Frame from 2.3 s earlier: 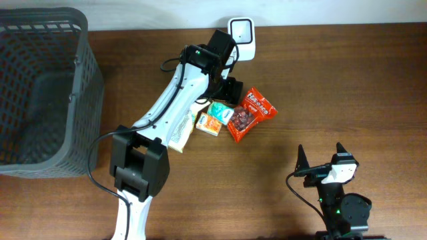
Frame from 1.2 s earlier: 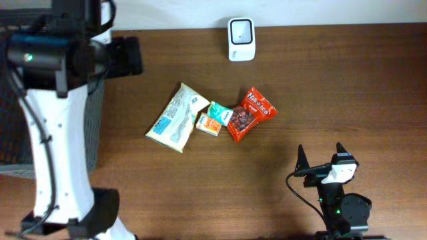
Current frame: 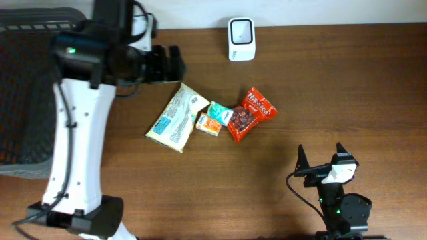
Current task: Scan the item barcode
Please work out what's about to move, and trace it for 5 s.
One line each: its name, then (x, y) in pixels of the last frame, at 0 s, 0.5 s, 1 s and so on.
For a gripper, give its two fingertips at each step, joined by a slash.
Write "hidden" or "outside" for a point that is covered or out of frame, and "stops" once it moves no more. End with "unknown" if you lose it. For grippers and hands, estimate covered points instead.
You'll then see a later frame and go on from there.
red snack packet: (252, 114) (252, 114) (252, 114) (252, 114) (252, 114) (252, 115) (253, 118) (266, 126) (273, 129) stops
teal tissue pack: (220, 113) (220, 113) (220, 113) (220, 113) (220, 113) (220, 114) (224, 124) (235, 145) (241, 151) stops
robot's left gripper: (148, 75)/(186, 70) (173, 87)/(207, 86) (166, 82)/(201, 82) (164, 84)/(198, 85) (168, 84)/(194, 85) (164, 84)/(198, 85) stops
robot's right gripper: (301, 146)/(336, 144) (302, 145)/(337, 144) (297, 143)/(330, 138) (305, 146)/(333, 130) (283, 96)/(301, 84) (247, 98)/(247, 98) (262, 120)/(262, 120) (265, 119)/(266, 119) (286, 126)/(286, 126) (257, 127)/(257, 127) (285, 112)/(285, 112)

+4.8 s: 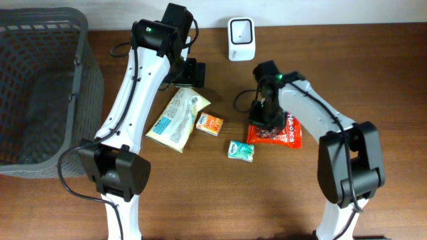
red snack packet: (275, 130) (275, 130) (273, 129) (272, 129) (272, 129) (273, 129) (273, 129) (273, 129) (273, 129) (268, 121) (262, 112)
robot's left gripper: (164, 84)/(198, 85) (164, 84)/(198, 85) (180, 84)/(196, 85) (236, 105)/(236, 105) (250, 123)/(250, 123) (229, 122)/(229, 122) (221, 88)/(228, 89) (201, 88)/(231, 89) (240, 126)/(259, 130) (249, 129)/(254, 130) (229, 90)/(240, 94)
robot's right gripper: (261, 127)/(261, 127) (288, 125)/(289, 125) (305, 135)/(305, 135) (297, 123)/(297, 123) (286, 127)/(286, 127) (302, 139)/(302, 139) (285, 115)/(310, 121) (266, 113)/(296, 115) (287, 105)/(317, 111) (291, 104)/(321, 111) (291, 104)/(321, 111)

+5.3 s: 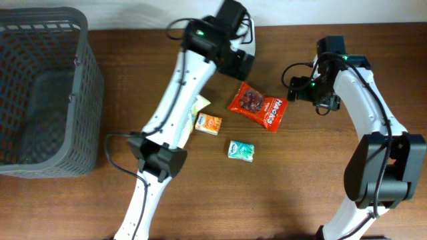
red snack packet: (258, 107) (257, 107) (257, 108) (263, 100) (273, 82) (264, 50) (248, 28) (246, 36) (298, 50) (385, 95) (406, 134)
robot's left gripper: (212, 61)/(244, 71) (164, 62)/(198, 60) (165, 63)/(198, 61) (165, 63)/(198, 61) (165, 63)/(198, 61) (165, 63)/(198, 61) stops
robot's right gripper: (290, 98)/(319, 105) (249, 104)/(272, 92) (249, 117)/(263, 103) (258, 109)/(259, 108) (269, 82)/(270, 82) (260, 52)/(262, 53) (247, 23)/(249, 23) (245, 29)/(247, 29) (298, 22)/(300, 23) (404, 108)/(405, 110) (409, 119)/(426, 137)

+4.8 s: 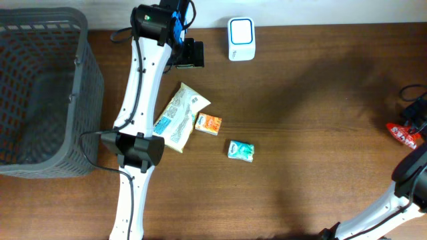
red snack packet: (405, 135) (406, 134) (405, 136) (402, 145) (407, 139) stops
robot's left gripper: (165, 66)/(198, 64) (165, 67)/(198, 64) (165, 70)/(198, 67) (165, 69)/(198, 67) (181, 86)/(212, 88) (181, 97)/(211, 100) (172, 85)/(203, 87) (164, 73)/(200, 75) (146, 108)/(183, 109) (171, 124)/(203, 125) (217, 150)/(236, 151)
robot's right gripper: (408, 120)/(422, 134) outside (410, 128)/(411, 129) (407, 139)/(408, 140) (360, 71)/(376, 97) (300, 74)/(325, 89) (296, 75)/(321, 89) (283, 83)/(309, 96) (234, 117)/(260, 113) (261, 107)/(290, 112) (301, 100)/(328, 113)

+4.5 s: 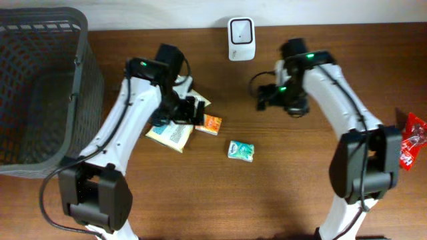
teal tissue pack: (241, 151) (241, 151) (243, 151) (246, 152) (251, 151) (251, 151) (251, 151) hidden hidden hidden (268, 124)
robot's left gripper: (171, 124)/(203, 125) (217, 150)/(236, 151) (227, 158)/(244, 157) (228, 154)/(238, 153) (238, 154)/(238, 154) (238, 136)/(244, 137) (225, 139)/(248, 156) (245, 139)/(255, 163) (245, 145)/(251, 162) (249, 153)/(249, 153) (268, 139)/(268, 139)
robot's right gripper: (261, 107)/(290, 112) (301, 100)/(328, 113) stops

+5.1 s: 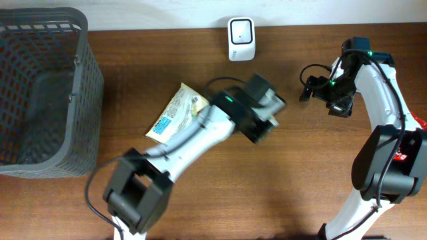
teal tissue pack: (268, 124) (247, 125) hidden (236, 148) (236, 148) (236, 148) (237, 148) (238, 148) (232, 147) hidden hidden
robot's left gripper: (262, 130)/(262, 130) (245, 127)/(245, 127) (219, 123)/(219, 123) (239, 142)/(247, 152) (219, 122)/(232, 126) (224, 147)/(237, 151) (229, 150)/(232, 151) (230, 145)/(237, 147) (234, 147)/(234, 147) (211, 108)/(211, 108) (228, 105)/(228, 105)

